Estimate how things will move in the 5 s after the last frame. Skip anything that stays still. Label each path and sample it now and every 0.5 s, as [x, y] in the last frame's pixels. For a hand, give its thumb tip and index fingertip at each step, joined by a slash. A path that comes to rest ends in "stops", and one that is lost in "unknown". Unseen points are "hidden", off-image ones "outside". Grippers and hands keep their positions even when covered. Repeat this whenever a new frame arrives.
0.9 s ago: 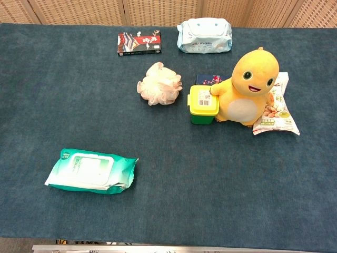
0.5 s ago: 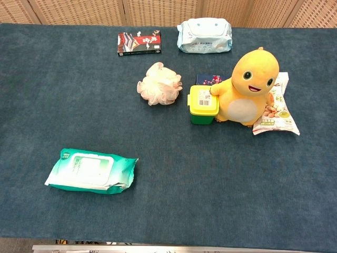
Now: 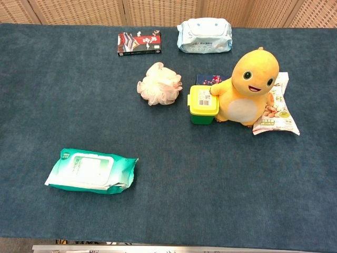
five-fingered robot hand: outside [292, 75]/[278, 16] [257, 79]/[239, 12] [241, 84]/[219, 22] [232, 77]/[207, 36] [241, 62]/[209, 42] [252, 58]/[216, 46] [254, 67]/[219, 55] [257, 67]/[222, 54] [260, 70]/[226, 58] [263, 67]/[229, 55]

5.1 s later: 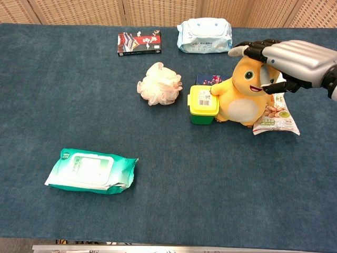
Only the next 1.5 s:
five-fingered robot hand: [264, 65]/[229, 53] [264, 65]/[227, 53] [290, 55]/[263, 21] [336, 90]/[319, 30]

